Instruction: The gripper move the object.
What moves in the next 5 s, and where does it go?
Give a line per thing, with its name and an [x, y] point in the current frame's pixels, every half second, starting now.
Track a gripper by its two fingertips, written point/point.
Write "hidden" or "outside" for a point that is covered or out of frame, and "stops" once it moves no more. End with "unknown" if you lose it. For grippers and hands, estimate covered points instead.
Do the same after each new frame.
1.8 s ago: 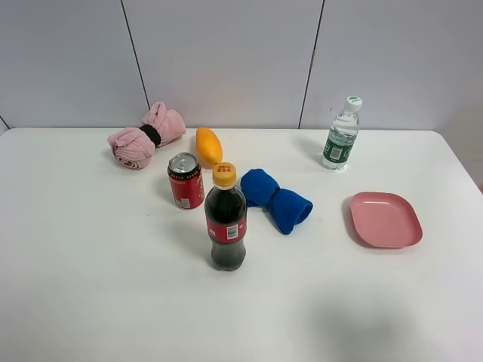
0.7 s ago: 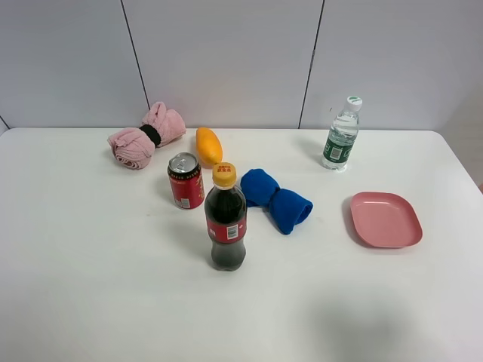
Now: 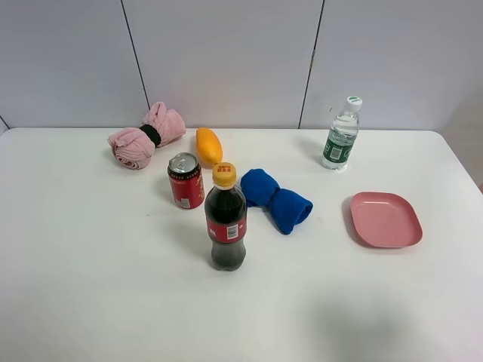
black robot gripper: outside outside [32, 167]/[35, 159] [54, 166]/[57, 157] [102, 167]/[105, 160] [148, 147]/[152, 140] [190, 144]/[183, 123] [197, 155]/[190, 132] [199, 168]/[194, 146] [199, 180]/[197, 159] [200, 187]/[199, 166]

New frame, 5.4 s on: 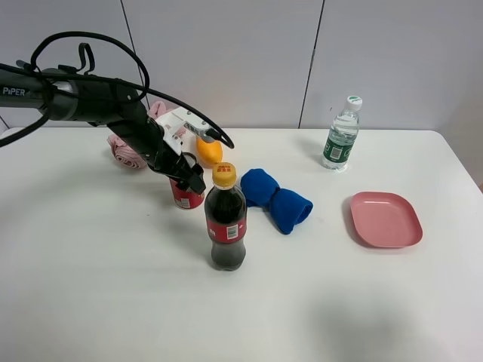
red soda can: [186, 181] [183, 178] [205, 148] [231, 119] [258, 119] [268, 130] [270, 137] [270, 143] [270, 149] stops
black robot gripper: [201, 191]/[201, 170] [198, 187]/[197, 167] [221, 158]/[220, 137] [247, 129]/[248, 107] [272, 129]/[276, 109] [279, 144]/[284, 127] [279, 153]/[285, 137] [279, 160]/[285, 144] [280, 164]/[285, 149] [285, 162]/[289, 148] [293, 113]/[298, 91]

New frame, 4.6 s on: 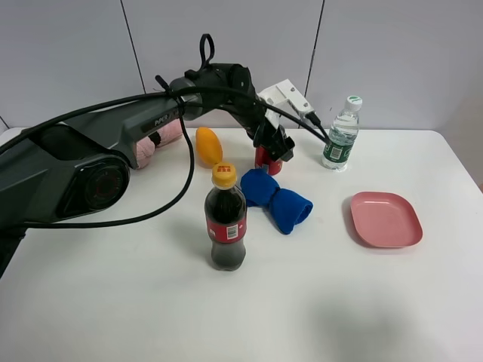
black robot gripper: [288, 158]/[292, 143] [295, 95]/[301, 70] [225, 34]/[229, 8] outside outside outside outside outside outside outside outside

